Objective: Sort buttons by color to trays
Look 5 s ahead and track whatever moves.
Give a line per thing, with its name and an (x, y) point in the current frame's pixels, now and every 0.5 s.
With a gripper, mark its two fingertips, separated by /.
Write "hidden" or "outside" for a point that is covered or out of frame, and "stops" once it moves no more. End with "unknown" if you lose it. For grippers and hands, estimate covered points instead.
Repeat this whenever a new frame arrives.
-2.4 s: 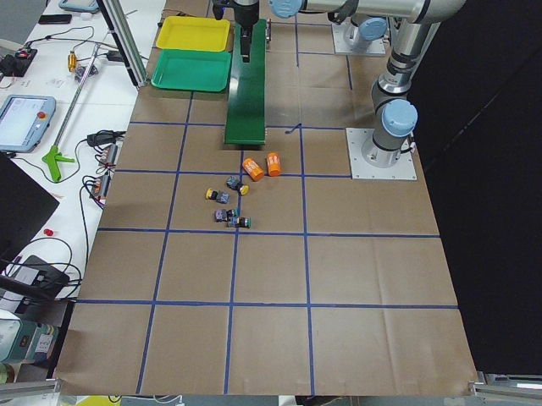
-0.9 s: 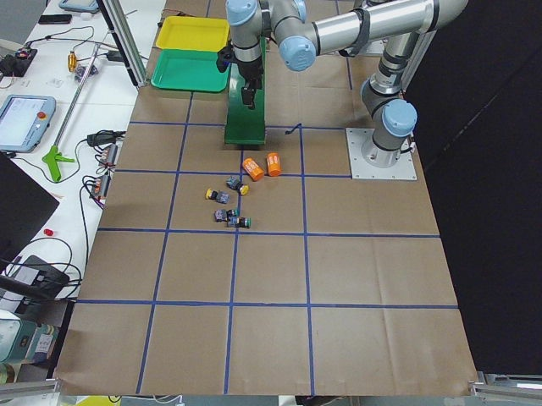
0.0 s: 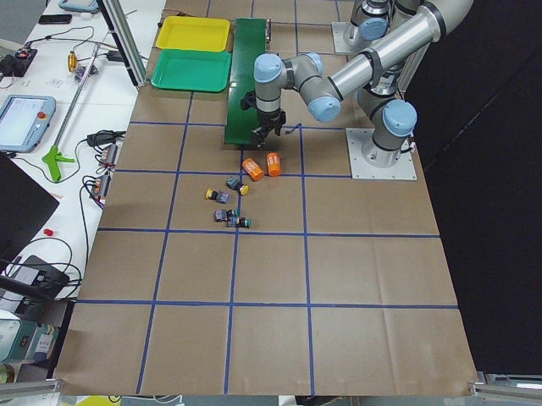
orange cylinder: (274, 164) (274, 164) (274, 164) (276, 165) (270, 160) (259, 151) (253, 134) (248, 117) (249, 111) (251, 105) (251, 97)
robot's left gripper: (260, 147)/(276, 134) (268, 158)/(287, 147) (269, 163)/(289, 154) (268, 168)/(286, 162) (269, 168)/(280, 164) (256, 158)/(268, 155) (245, 133)/(257, 131) (245, 121)/(257, 120) (241, 117)/(258, 117) (237, 138)/(258, 134) (242, 163)/(261, 153)
robot's right gripper: outside outside outside (272, 3)/outside (266, 13)/(246, 11) (265, 16)/(245, 14) (266, 19)/(246, 18) (268, 22)/(248, 23) (270, 24)/(250, 25) (269, 26)/(249, 27) (259, 45)/(240, 42)

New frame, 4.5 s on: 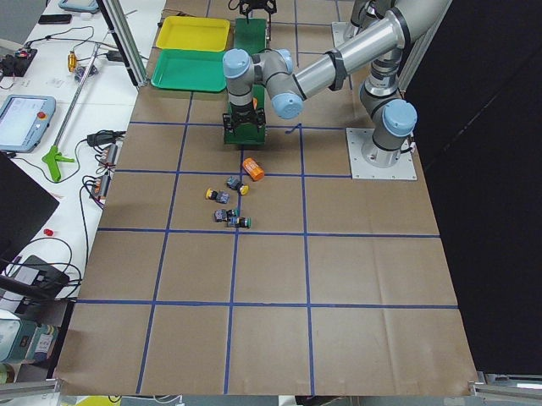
orange cylinder: (251, 105) (251, 97) (251, 89) (251, 82) hidden hidden hidden hidden (252, 46) (252, 39) (253, 33)
orange cylinder: (253, 169) (253, 169) (253, 168) (251, 166) (250, 153) (248, 130) (248, 119) (249, 118) (249, 105) (249, 97) (249, 88)
robot's left gripper: (237, 137)/(258, 133) (242, 163)/(261, 153) (246, 173)/(263, 162) (249, 174)/(260, 168) (243, 159)/(255, 156) (242, 132)/(254, 130) (245, 120)/(257, 120) (238, 121)/(257, 121) (234, 155)/(255, 146) (229, 184)/(243, 169) (233, 194)/(243, 182)
robot's right gripper: (269, 26)/(249, 27) (259, 45)/(240, 41) (257, 50)/(237, 46) (261, 29)/(240, 26) (266, 11)/(245, 10) stops

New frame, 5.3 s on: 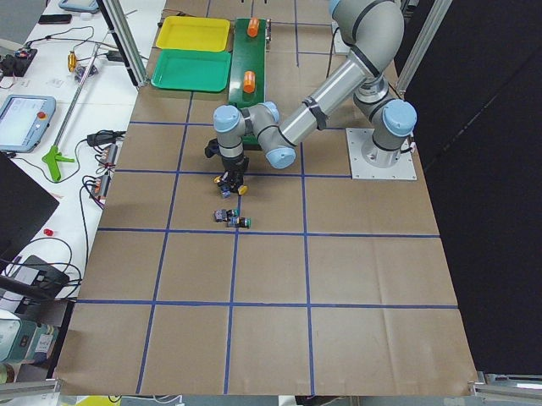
orange cylinder: (253, 28) (253, 22) (253, 16) (256, 14) (259, 13) (260, 13) (260, 13) (260, 13) (261, 13) hidden hidden
orange cylinder: (249, 82) (249, 75) (250, 68) hidden hidden hidden (251, 41) (252, 37) hidden hidden hidden
yellow push button: (236, 185) (235, 157) (235, 130) (241, 122) (247, 116) (248, 107) (248, 99) (248, 91) (249, 84) hidden hidden
yellow push button: (222, 187) (222, 187) (222, 187) (222, 187) (222, 187) (222, 187) (222, 187) (222, 183) (221, 171) (228, 124) (234, 114)
robot's left gripper: (235, 190)/(241, 184) (232, 173)/(239, 168) (230, 134)/(239, 131) (239, 121)/(248, 120) (233, 124)/(253, 120) (222, 159)/(242, 149) (213, 191)/(232, 179) (220, 194)/(232, 186) (218, 172)/(226, 169) (227, 128)/(235, 126) (236, 114)/(248, 114)
robot's right gripper: (265, 7)/(244, 6) (266, 7)/(245, 6) (266, 7)/(246, 6) (267, 7)/(246, 6) (267, 7)/(246, 7) (267, 8)/(246, 7) (266, 14)/(246, 13) (260, 44)/(240, 41) (256, 66)/(236, 63) (259, 71)/(240, 71) (259, 69)/(241, 69)

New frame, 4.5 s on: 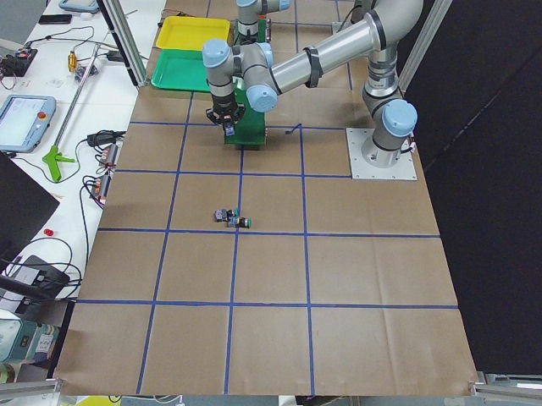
yellow push button: hidden hidden hidden (237, 42) (223, 33) (212, 27) (211, 33) stops
yellow push button: (228, 124) (234, 114) (239, 104) (244, 94) (244, 86) (244, 78) (244, 72) (244, 65) (245, 58) (245, 51) (245, 44)
green push button: (226, 215) (226, 215) (226, 215) (226, 215) (226, 215) (226, 215) (226, 215) (225, 209) (223, 197) (225, 176) (233, 138)
robot's left gripper: (227, 128)/(235, 127) (236, 115)/(247, 114) (234, 115)/(251, 114) (229, 149)/(246, 143) (220, 184)/(234, 171) (214, 209)/(225, 192) (215, 220)/(224, 202) (221, 224)/(229, 207) (223, 218)/(228, 209) (216, 181)/(223, 173) (223, 138)/(233, 134)
robot's right gripper: (259, 71)/(240, 71) (259, 69)/(241, 69) (254, 62)/(245, 62) (243, 45)/(235, 44) (224, 31)/(216, 29) (216, 33)/(207, 31) (222, 18)/(204, 13) (240, 16)/(220, 13) (259, 41)/(240, 39) (259, 50)/(241, 48) (259, 49)/(241, 46)

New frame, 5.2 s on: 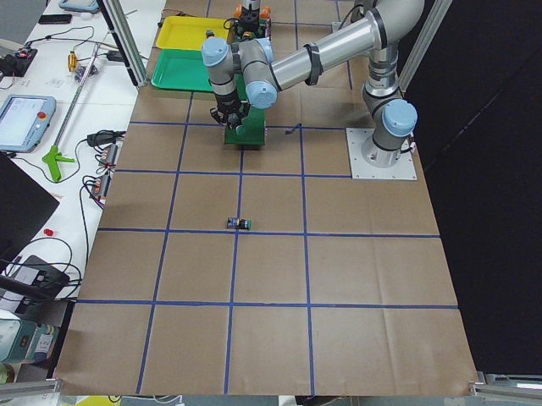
yellow push button: (246, 41) (241, 29) (228, 26) (210, 31) (192, 35) (183, 37) stops
green push button: (235, 124) (245, 119) (250, 113) (250, 106) (251, 100) (252, 92) (252, 85) (252, 80) hidden hidden hidden
green push button: (239, 223) (239, 223) (239, 223) (239, 223) (239, 223) (239, 223) (239, 223) (236, 208) (231, 172) (226, 137) (234, 127)
robot's left gripper: (230, 130)/(240, 127) (241, 121)/(251, 120) (242, 119)/(256, 118) (230, 137)/(251, 133) (231, 185)/(248, 171) (223, 219)/(234, 201) (225, 230)/(235, 212) (229, 224)/(233, 217) (222, 183)/(228, 178) (223, 129)/(231, 127) (235, 113)/(244, 113)
robot's right gripper: (258, 48)/(241, 46) (249, 41)/(243, 40) (230, 30)/(223, 28) (201, 33)/(195, 32) (201, 31)/(187, 29) (221, 21)/(202, 19) (248, 28)/(229, 27) (257, 39)/(237, 38) (261, 58)/(241, 58) (262, 64)/(243, 65) (259, 59)/(245, 60)

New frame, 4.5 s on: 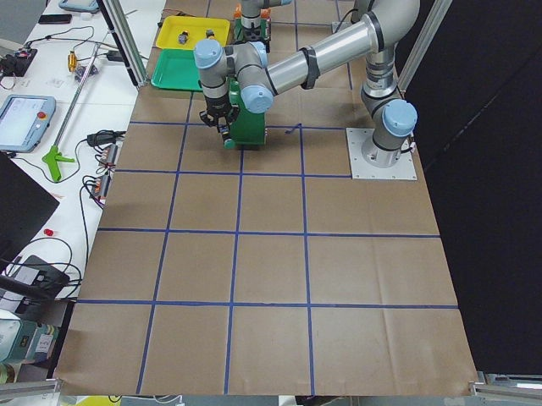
green push button: (226, 137) (234, 127) (242, 117) (248, 108) (249, 97) (249, 88) (250, 80) (250, 73) (251, 66) (251, 58) (245, 45)
robot's left gripper: (222, 129)/(230, 128) (235, 114)/(243, 113) (235, 109)/(252, 108) (231, 88)/(251, 80) (240, 76)/(255, 62) (251, 71)/(254, 54) (251, 71)/(251, 54) (251, 71)/(251, 54) (251, 72)/(252, 54) (251, 63)/(252, 45) (257, 59)/(257, 40)
robot's right gripper: (262, 64)/(243, 65) (259, 59)/(245, 60) (248, 48)/(240, 47) (224, 42)/(215, 41) (217, 59)/(208, 58) (226, 42)/(207, 39) (251, 25)/(232, 26) (261, 45)/(241, 44) (261, 62)/(242, 60) (262, 61)/(244, 59) (257, 55)/(246, 53)

